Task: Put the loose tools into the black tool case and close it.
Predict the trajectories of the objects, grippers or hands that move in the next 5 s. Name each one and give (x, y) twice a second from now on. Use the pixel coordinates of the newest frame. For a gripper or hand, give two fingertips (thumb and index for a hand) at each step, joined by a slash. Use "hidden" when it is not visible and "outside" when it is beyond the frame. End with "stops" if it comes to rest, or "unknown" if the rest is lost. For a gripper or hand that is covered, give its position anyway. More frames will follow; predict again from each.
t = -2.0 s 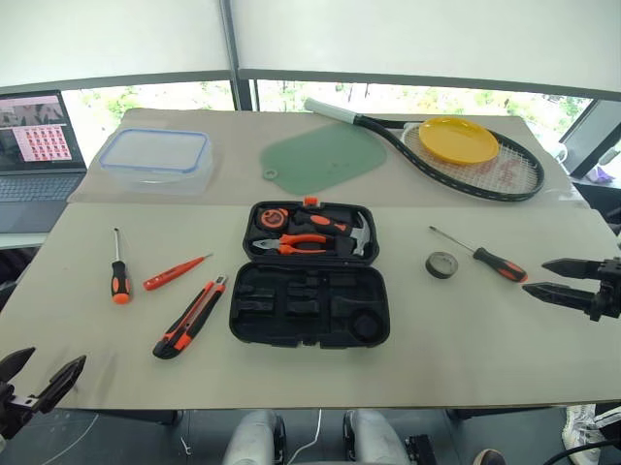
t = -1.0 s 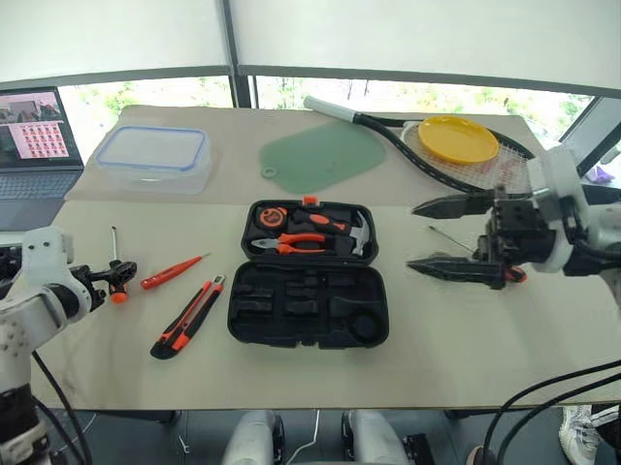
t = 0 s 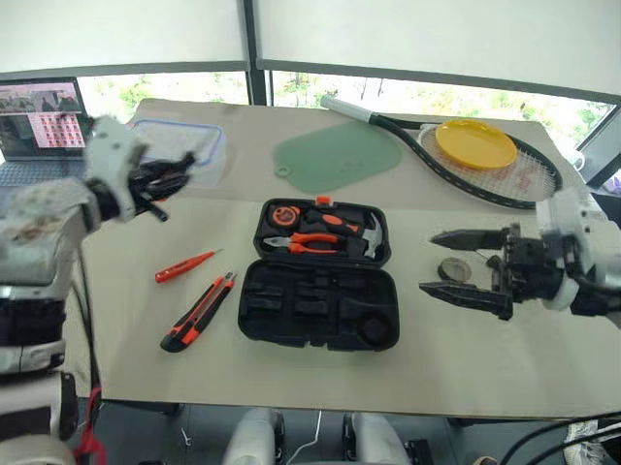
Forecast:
black tool case: (320, 276) (319, 275) (318, 274) (320, 274) (322, 273) (322, 272) (314, 271) (312, 271) (307, 271) (314, 271) (315, 271)
black and orange screwdriver: (167, 180) (233, 226) (299, 272) (301, 271) (303, 271) (303, 270) (297, 270) (294, 270) (289, 271) (296, 270) (296, 269)
black and orange screwdriver: (500, 264) (497, 263) (495, 262) (497, 263) (499, 264) (499, 264) (490, 257) (486, 253) (453, 232) (360, 269) (332, 279)
orange voltage tester pen: (186, 265) (185, 264) (184, 264) hidden hidden hidden (179, 268) (179, 268) (173, 271) hidden hidden
roll of black tape: (454, 271) (453, 270) (451, 268) (453, 269) (456, 271) (456, 270) (448, 265) (446, 263) (441, 260) hidden hidden
left gripper: (184, 166)/(189, 177) (233, 218)/(235, 229) (281, 270)/(280, 280) (287, 269)/(286, 277) (295, 268)/(292, 274) (302, 261)/(299, 272) (318, 246)/(313, 287) (318, 239)/(315, 292) (282, 258)/(280, 309) (253, 269)/(252, 322) (251, 267)/(252, 318)
right gripper: (431, 239)/(419, 285) (443, 245)/(426, 288) (456, 251)/(433, 291) (455, 254)/(431, 293) (454, 260)/(430, 298) (469, 264)/(443, 297) (510, 255)/(481, 279) (510, 263)/(487, 276) (477, 246)/(463, 258) (387, 268)/(383, 285) (358, 274)/(357, 291)

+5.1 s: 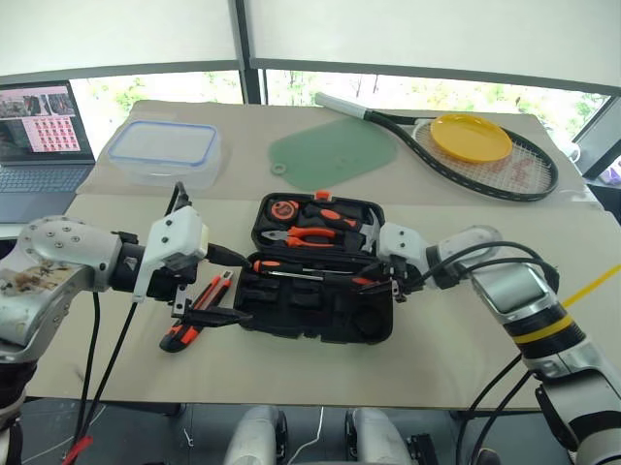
orange voltage tester pen: hidden (180, 265) (183, 264) (184, 264) (185, 264) (184, 265) (183, 263) (213, 248) (269, 252) (288, 286) (285, 288)
left gripper: (252, 265)/(253, 317) (256, 260)/(257, 311) (257, 255)/(258, 306) (209, 264)/(219, 309) (150, 275)/(169, 314) (116, 275)/(141, 308) (166, 250)/(176, 275) (201, 243)/(204, 255) (254, 248)/(253, 259) (274, 281)/(270, 291) (274, 276)/(270, 290)
right gripper: (356, 274)/(355, 291) (350, 261)/(347, 294) (329, 261)/(325, 274) (350, 267)/(349, 287) (378, 264)/(378, 300) (400, 263)/(399, 314) (399, 272)/(394, 325) (406, 276)/(396, 328) (414, 280)/(402, 330) stops

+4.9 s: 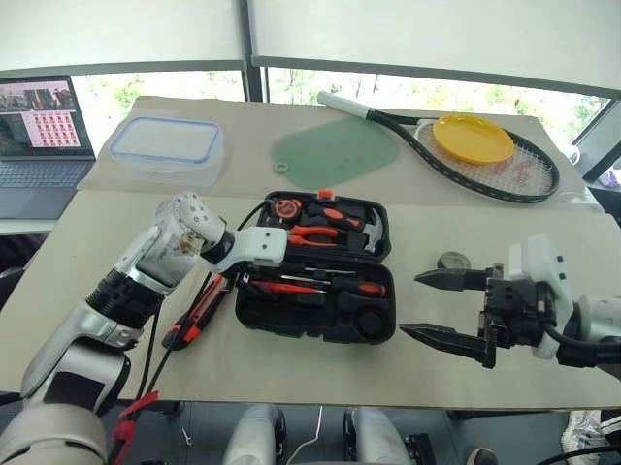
orange and black utility knife: (200, 310) (200, 310) (200, 310) (200, 310) (199, 311) (199, 311) (194, 314) (206, 307) (199, 296) (196, 279) (249, 264)
left gripper: (272, 280)/(268, 294) (281, 260)/(278, 275) (286, 277)/(284, 282) (287, 286)/(286, 291) (289, 263)/(288, 267) (287, 281)/(286, 286) (227, 260)/(230, 267) (122, 301)/(154, 326) (161, 282)/(185, 304) (180, 275)/(195, 290) (235, 261)/(241, 280)
right gripper: (414, 278)/(400, 326) (413, 279)/(399, 326) (412, 274)/(397, 322) (409, 275)/(393, 320) (407, 276)/(390, 320) (407, 278)/(390, 321) (407, 262)/(392, 305) (393, 265)/(390, 315) (392, 274)/(388, 327) (393, 279)/(386, 333) (398, 285)/(389, 338)

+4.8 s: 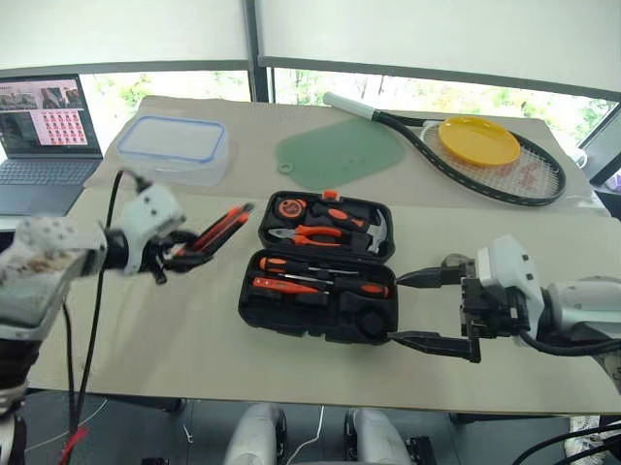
orange and black utility knife: (210, 239) (308, 301) (296, 312) stops
roll of black tape: (457, 266) (457, 266) (457, 266) (457, 266) (456, 266) (457, 266) (456, 265) (451, 264) (453, 264) (443, 260) (389, 297)
left gripper: (201, 239)/(213, 257) (287, 294)/(283, 315) (278, 302)/(274, 323) (294, 271)/(275, 315) (287, 295)/(278, 315) (286, 301)/(282, 307) (285, 261)/(285, 285) (282, 224)/(286, 275) (289, 236)/(290, 286) (290, 239)/(289, 289) (285, 249)/(281, 304)
right gripper: (395, 281)/(387, 335) (402, 291)/(393, 343) (405, 292)/(390, 343) (402, 289)/(388, 340) (403, 289)/(389, 339) (415, 287)/(398, 334) (477, 287)/(453, 324) (513, 279)/(487, 308) (453, 260)/(435, 284) (440, 257)/(428, 266) (385, 300)/(376, 311)

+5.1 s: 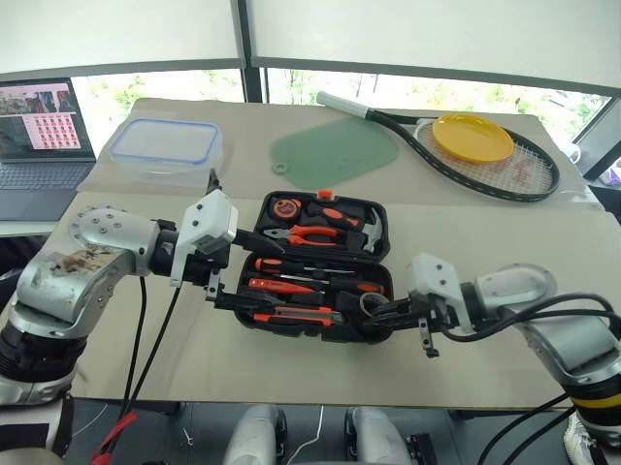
black tool case: (316, 269) (316, 269) (316, 269) (318, 269) (325, 295) (326, 304) (325, 304) (326, 301) (334, 278) (340, 256) (338, 281)
black and orange screwdriver: (298, 267) (298, 267) (298, 267) (301, 267) (304, 294) (304, 304) (303, 304) (306, 300) (310, 289) (315, 271) (312, 273)
black and orange screwdriver: (336, 284) (336, 284) (336, 284) (338, 284) (344, 310) (345, 320) (345, 321) (346, 317) (351, 301) (354, 284) (350, 289)
orange voltage tester pen: (284, 287) (284, 287) (284, 287) (286, 287) (290, 318) (290, 329) (289, 329) (291, 325) (300, 313) (304, 290) (300, 293)
orange and black utility knife: (294, 313) (294, 313) (294, 313) (296, 313) (302, 347) (303, 359) (302, 360) (303, 355) (311, 341) (315, 314) (310, 318)
roll of black tape: (376, 307) (370, 321) (370, 321) (373, 321) (384, 351) (388, 362) (388, 362) (386, 359) (395, 338) (395, 317) (388, 325)
left gripper: (284, 252)/(279, 307) (280, 252)/(278, 307) (226, 251)/(235, 271) (244, 268)/(244, 275) (244, 299)/(244, 307) (249, 279)/(250, 285) (272, 250)/(273, 257) (266, 253)/(266, 259) (260, 241)/(261, 248) (267, 225)/(269, 232) (231, 240)/(249, 256)
right gripper: (372, 311)/(363, 324) (363, 312)/(367, 354) (413, 271)/(406, 291) (397, 277)/(396, 282) (407, 308)/(406, 314) (413, 287)/(404, 300) (411, 259)/(393, 272) (389, 264)/(385, 269) (400, 242)/(396, 248) (410, 235)/(408, 241) (427, 267)/(412, 282)

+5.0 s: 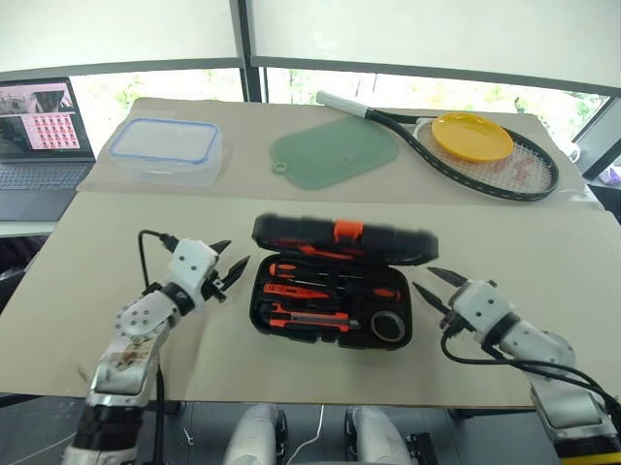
black tool case: (338, 281) (338, 285) (338, 290) (343, 293) (343, 293) (341, 292) (339, 292) (339, 292) (339, 292) (335, 290) (329, 286)
left gripper: (231, 240)/(249, 256) (244, 254)/(255, 266) (256, 268)/(260, 277) (279, 261)/(278, 267) (314, 278)/(313, 283) (322, 286)/(320, 291) (325, 285)/(323, 290) (325, 284)/(323, 289) (324, 281)/(322, 286) stops
right gripper: (427, 267)/(412, 282) (418, 278)/(409, 289) (410, 289)/(405, 297) (404, 311)/(403, 316) (387, 330)/(386, 336) (371, 331)/(370, 337) (368, 323)/(367, 329) (375, 323)/(374, 328) (374, 327)/(372, 332) (366, 325)/(365, 330) (362, 318)/(360, 324)
hand on the left: outside outside outside (0, 192)/(3, 181) (0, 184)/(5, 174) (0, 184)/(4, 176) (0, 202)/(6, 194) (0, 211)/(8, 204) stops

